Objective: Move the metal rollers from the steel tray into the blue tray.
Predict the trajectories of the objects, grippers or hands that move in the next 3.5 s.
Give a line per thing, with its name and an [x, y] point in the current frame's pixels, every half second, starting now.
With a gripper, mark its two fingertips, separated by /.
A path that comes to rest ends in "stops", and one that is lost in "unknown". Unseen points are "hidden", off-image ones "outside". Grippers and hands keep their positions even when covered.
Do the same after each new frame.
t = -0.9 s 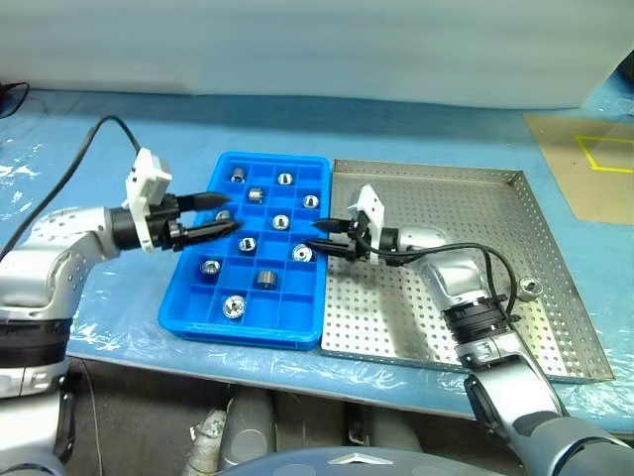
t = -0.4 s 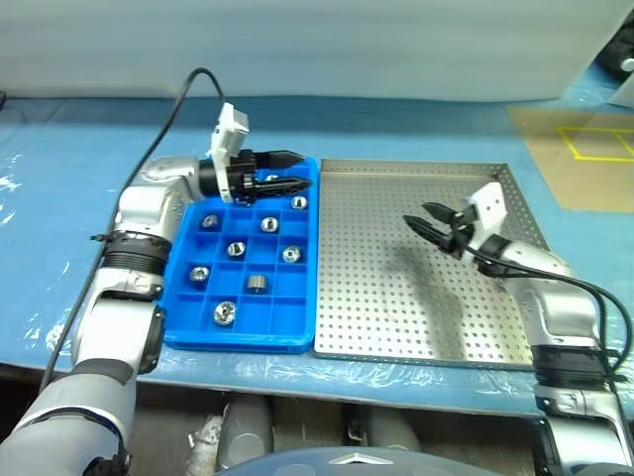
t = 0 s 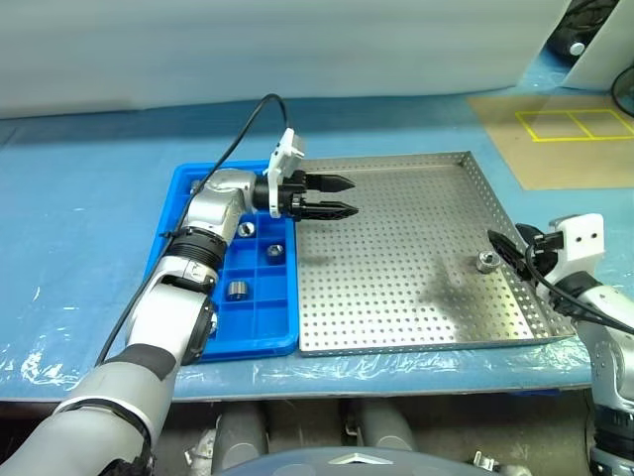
shiny metal roller: [487, 262] [486, 261] [486, 257] [445, 220] [364, 240] [315, 285] [308, 296] [301, 308]
left gripper: [356, 184]/[359, 210] [347, 186]/[350, 211] [337, 188]/[341, 212] [293, 172]/[299, 195] [249, 215]/[256, 242] [227, 263]/[233, 295] [232, 262]/[242, 291] [239, 242]/[249, 270]
right gripper: [487, 231]/[515, 224] [472, 258]/[493, 252] [470, 259]/[491, 251] [427, 220]/[448, 212] [351, 248]/[365, 229] [309, 299]/[311, 272] [304, 308]/[300, 278] [304, 299]/[301, 261]

